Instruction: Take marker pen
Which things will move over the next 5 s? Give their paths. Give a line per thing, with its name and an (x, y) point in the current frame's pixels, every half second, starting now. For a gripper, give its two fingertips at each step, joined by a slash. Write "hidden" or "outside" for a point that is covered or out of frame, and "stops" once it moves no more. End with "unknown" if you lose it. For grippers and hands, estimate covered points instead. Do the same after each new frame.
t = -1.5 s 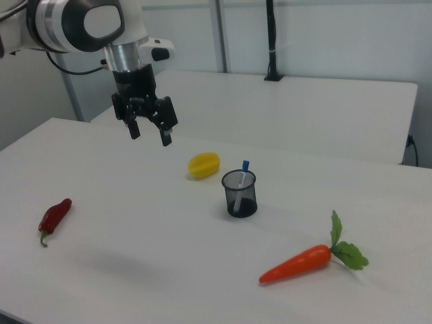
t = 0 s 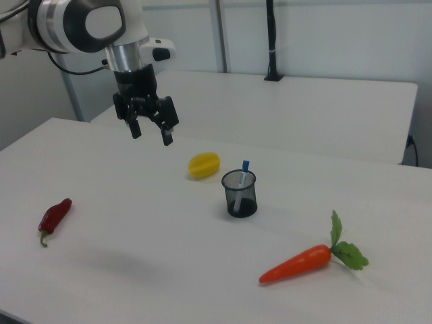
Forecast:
blue and white marker pen: (241, 186) (241, 186) (241, 186) (241, 186) (241, 186) (241, 186) (242, 186) (242, 186) (227, 175) (209, 162) (191, 150)
gripper: (169, 143)/(140, 137) (187, 138)/(159, 133) (214, 147)/(188, 139) (242, 159)/(217, 151) (261, 167)/(237, 158) (260, 168)/(242, 161) (256, 167)/(247, 164) (254, 166)/(249, 165) (254, 153)/(249, 152) (248, 115)/(242, 114) (205, 126)/(200, 125)

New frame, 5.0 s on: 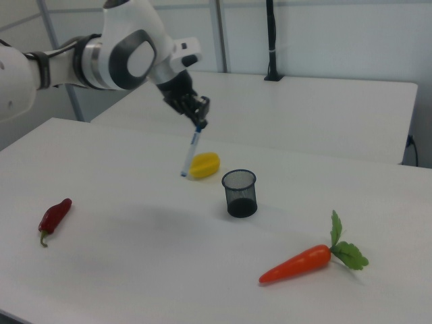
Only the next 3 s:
blue and white marker pen: (192, 150) (146, 166) (131, 184) (138, 204) (146, 223) stops
gripper: (206, 125)/(201, 124) (154, 147)/(149, 146) (141, 162)/(136, 161) (151, 183)/(146, 182) (157, 190)/(146, 188) (163, 181)/(137, 176) (148, 149)/(122, 145)

